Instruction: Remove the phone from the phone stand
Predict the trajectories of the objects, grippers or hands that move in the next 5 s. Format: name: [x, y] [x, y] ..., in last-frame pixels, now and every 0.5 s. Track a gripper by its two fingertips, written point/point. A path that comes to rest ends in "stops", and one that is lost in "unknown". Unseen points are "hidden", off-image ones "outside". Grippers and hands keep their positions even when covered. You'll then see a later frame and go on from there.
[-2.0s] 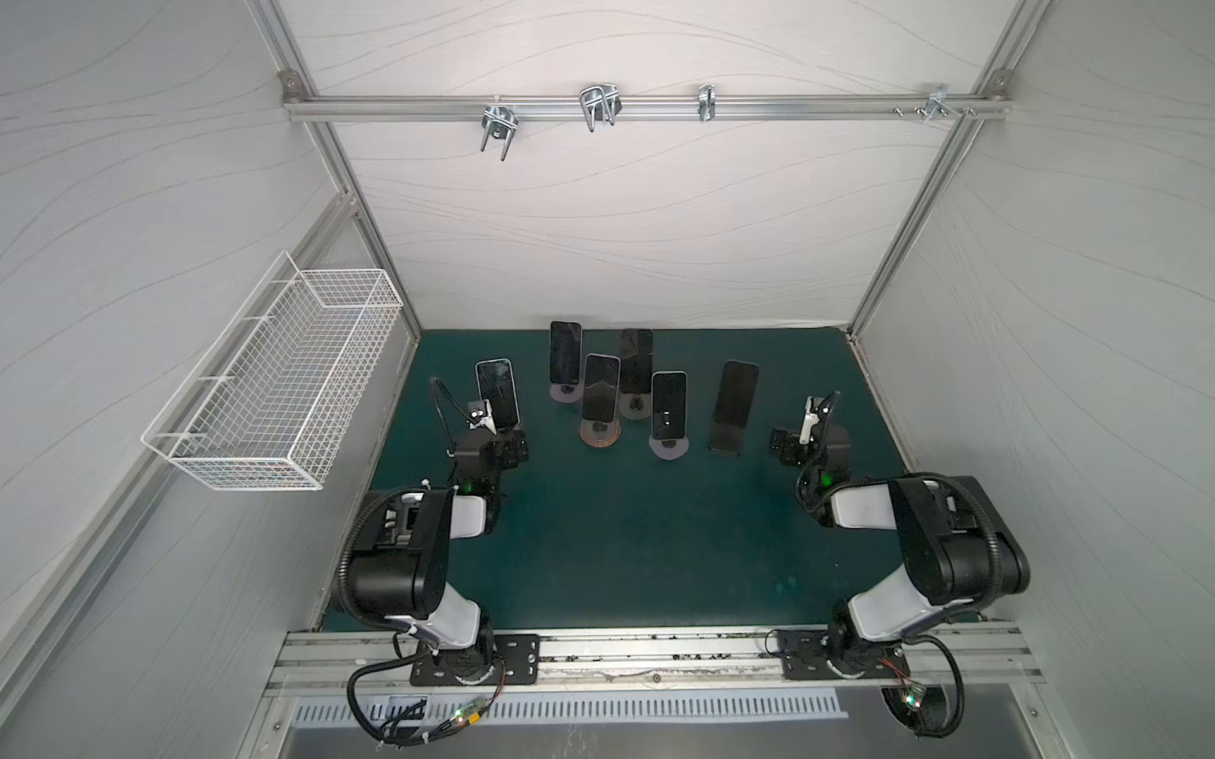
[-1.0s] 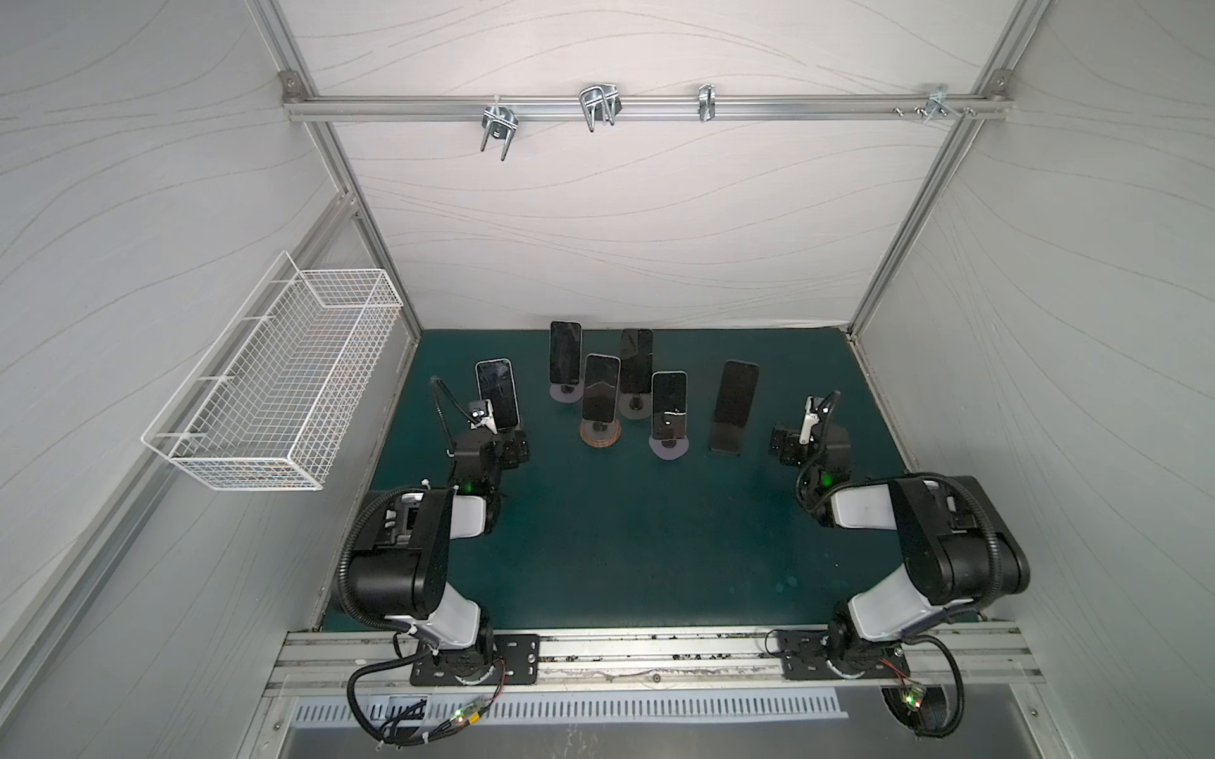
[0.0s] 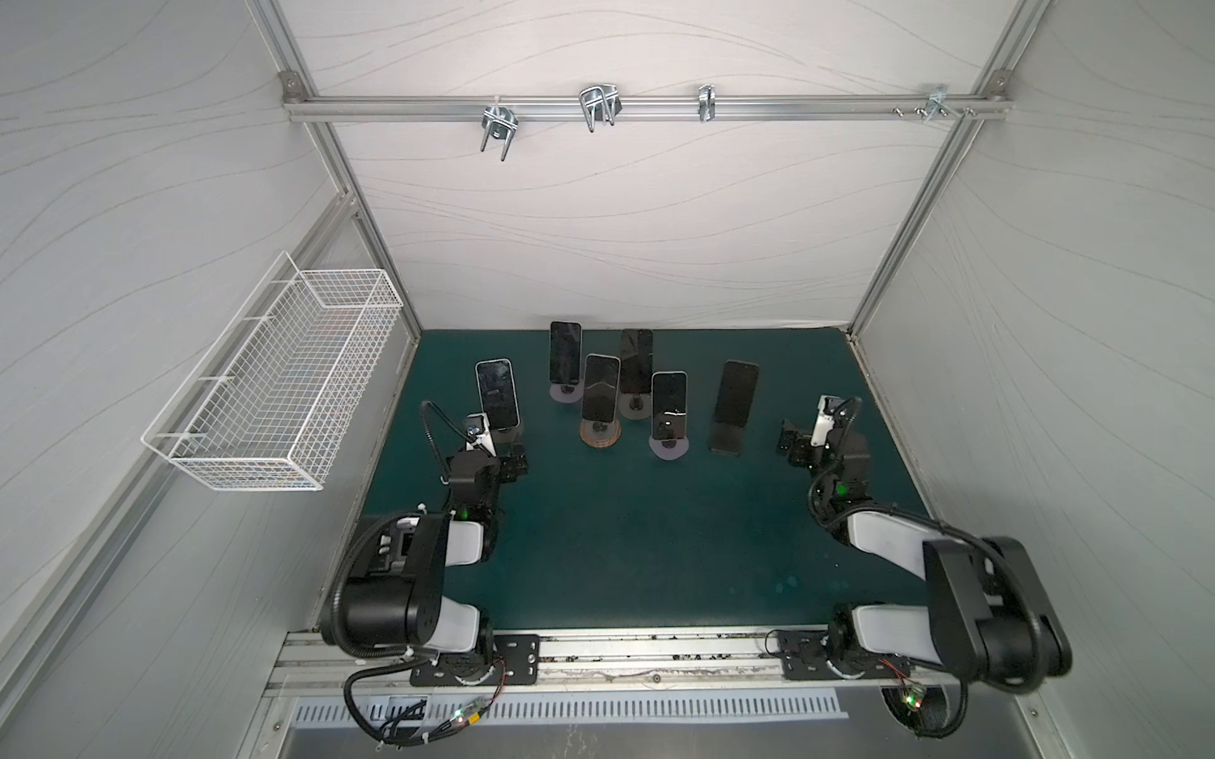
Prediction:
silver-edged smartphone: [497, 393] [497, 393] [497, 393] [497, 393] [497, 393] [497, 393] [498, 393] [498, 393] [493, 383] [499, 398] [516, 431]
left gripper: [514, 452]/[524, 469] [511, 435]/[520, 455] [509, 419]/[513, 446] [488, 375]/[503, 399] [485, 367]/[515, 373] [485, 365]/[524, 365] [482, 370]/[523, 368] [479, 378]/[519, 374] [475, 368]/[512, 364] [478, 381]/[515, 375] [491, 412]/[529, 400]
right gripper: [778, 450]/[786, 429] [820, 400]/[833, 378] [746, 433]/[752, 408] [696, 500]/[699, 473] [683, 521]/[689, 497] [681, 520]/[689, 495] [680, 520]/[688, 495] [681, 520]/[689, 495] [680, 520]/[687, 495] [672, 524]/[678, 498] [625, 541]/[629, 516]

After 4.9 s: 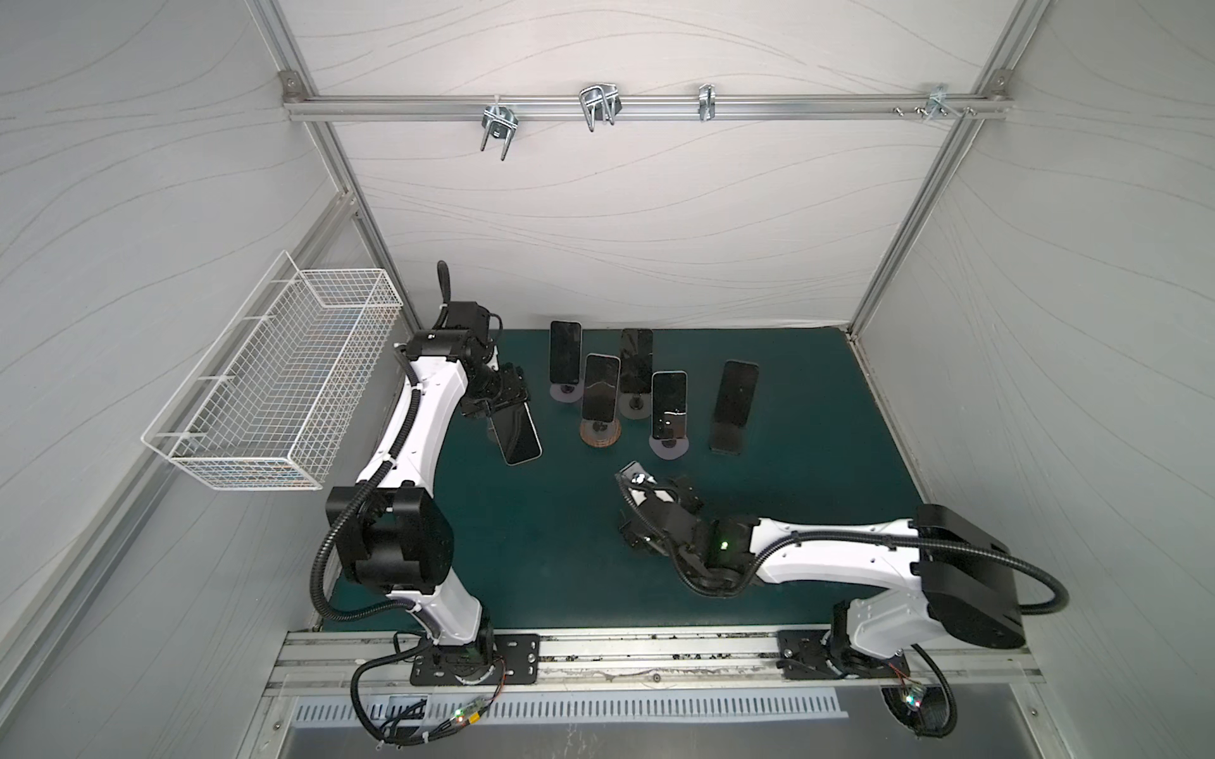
silver-edged smartphone: [513, 425] [528, 454] [568, 491] [592, 529] [594, 554] [600, 571] stops
left gripper: [488, 406]/[526, 395] [501, 436]/[541, 423] [552, 467]/[590, 472] [592, 501]/[623, 520] [600, 529]/[625, 556] [607, 552]/[621, 584] [613, 556]/[621, 592] [615, 558]/[621, 595] stops
right gripper: [626, 541]/[630, 516] [619, 543]/[623, 518] [697, 497]/[701, 472] [723, 510]/[725, 484] [718, 507]/[720, 480] [740, 497]/[742, 472] [737, 495]/[738, 471] stops

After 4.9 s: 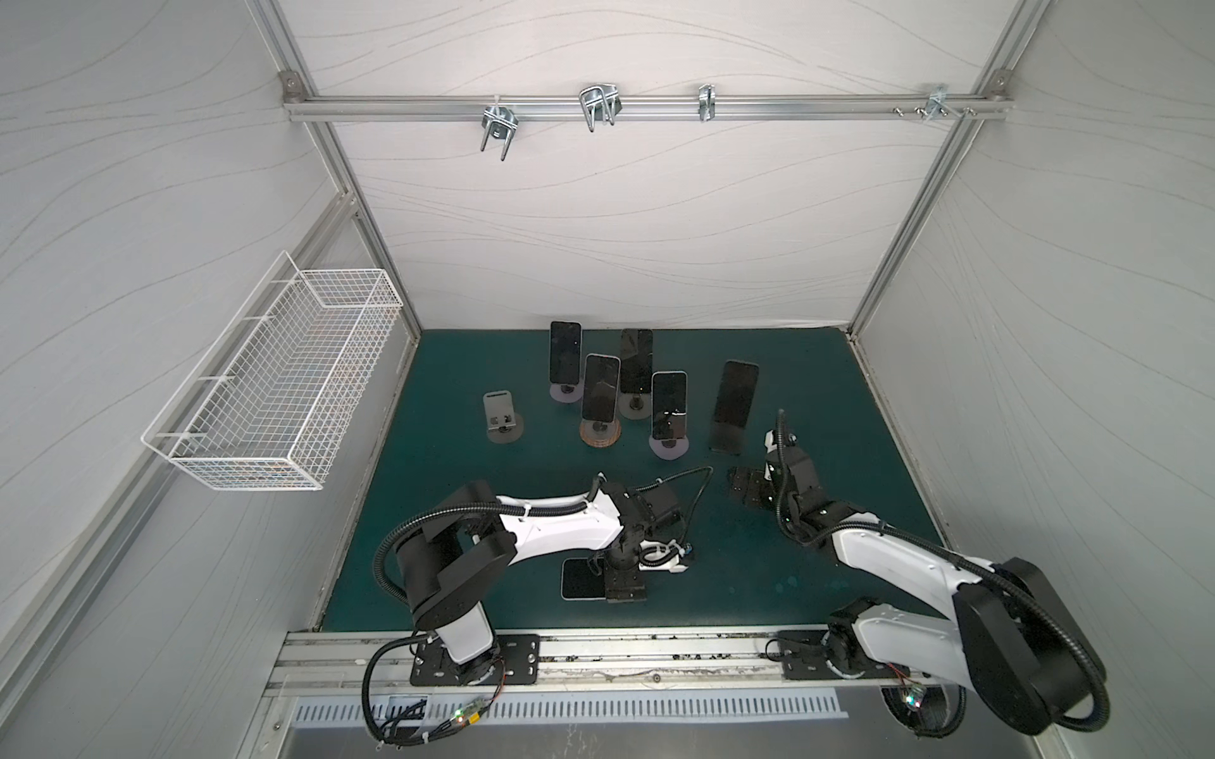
left gripper: [623, 558]/[625, 600] [627, 554]/[630, 596] [643, 539]/[652, 571] [630, 490]/[646, 508] [579, 451]/[597, 462] [546, 447]/[555, 469] [513, 444]/[513, 476] [503, 444]/[503, 475] stops
right gripper: [731, 493]/[733, 469] [728, 492]/[730, 467] [727, 491]/[729, 467] [729, 491]/[731, 467] [729, 481]/[733, 456] [724, 450]/[733, 422] [720, 419]/[733, 389] [716, 394]/[739, 369] [710, 382]/[749, 371] [709, 379]/[756, 377] [709, 381]/[757, 381]

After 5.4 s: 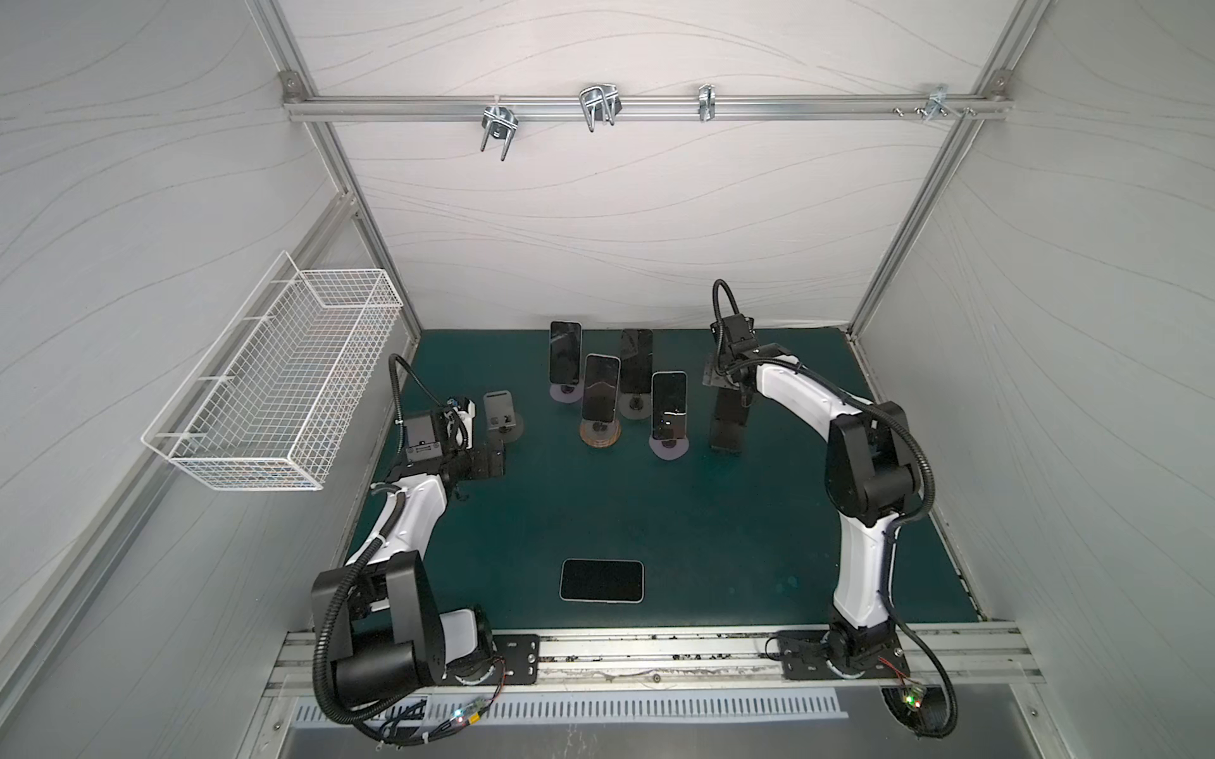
all-black smartphone: [735, 393] [734, 393] [733, 393] [734, 393] [735, 393] [742, 386] [743, 381] [709, 405] [656, 448] [635, 489] [625, 515]
right gripper: [708, 383]/[757, 383] [710, 387]/[755, 387] [712, 390]/[752, 390] [714, 391]/[754, 392] [716, 391]/[756, 393] [723, 384]/[763, 386] [725, 380]/[764, 379] [694, 411]/[728, 397] [645, 465]/[669, 434] [627, 506]/[645, 473] [619, 531]/[633, 497]

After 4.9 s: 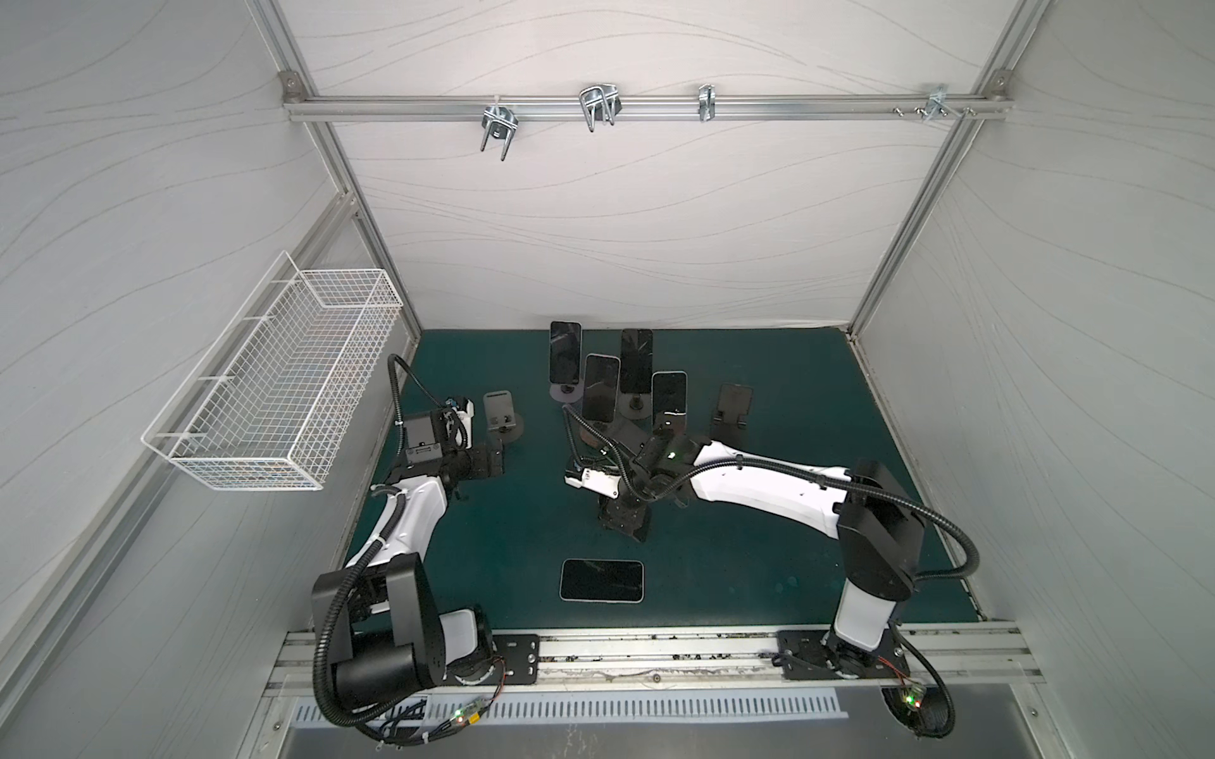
all-black smartphone: [626, 512] [625, 521] [644, 531] [672, 551] [691, 569] [710, 586] stops
right gripper: [621, 529]/[634, 495] [619, 537]/[633, 502] [641, 547]/[651, 513] [670, 568]/[676, 532] [688, 589]/[692, 550] [706, 609]/[708, 567] [704, 608]/[706, 566] [702, 608]/[704, 565] [702, 609]/[704, 562] [696, 584]/[703, 536] [682, 504]/[696, 464]

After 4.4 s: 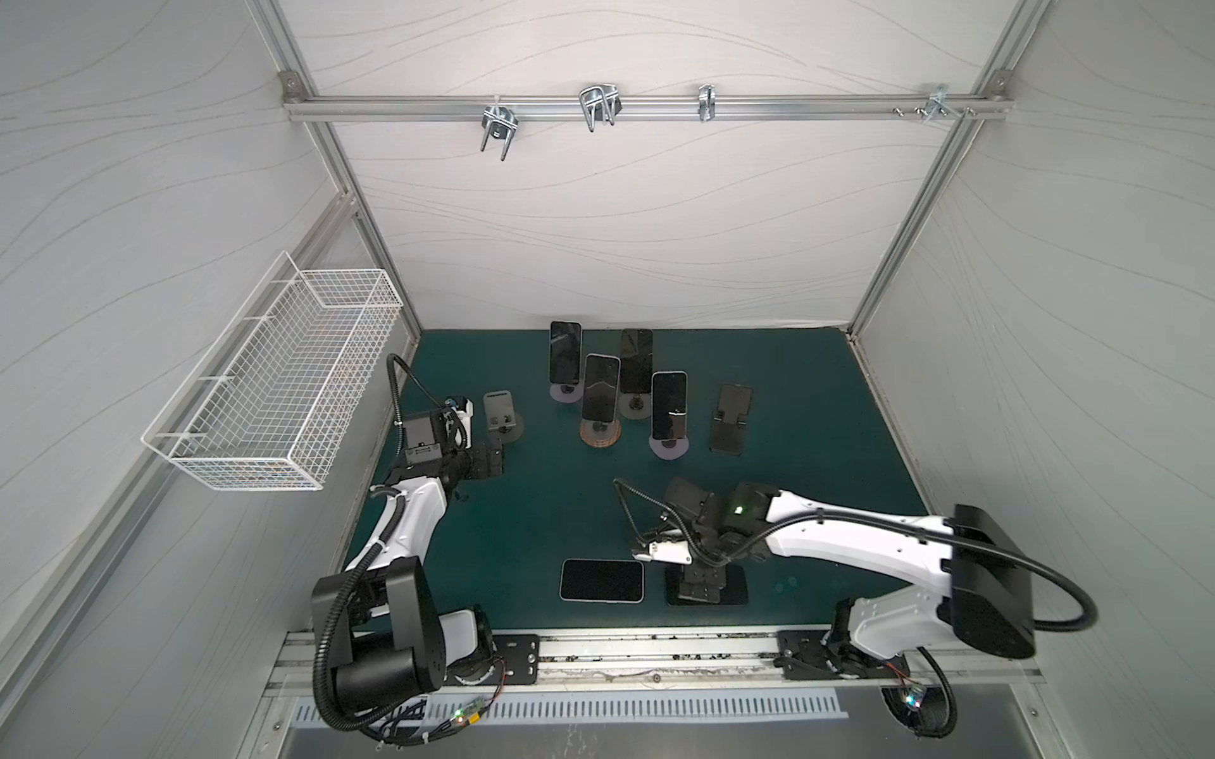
right gripper: [699, 600]/[704, 550] [685, 520]/[697, 479] [671, 441]/[691, 407] [654, 413]/[691, 395] [644, 410]/[691, 404] [644, 410]/[691, 406] [645, 414]/[691, 410] [648, 412]/[690, 410] [652, 411]/[691, 409] [653, 406]/[693, 404] [666, 408]/[706, 404]

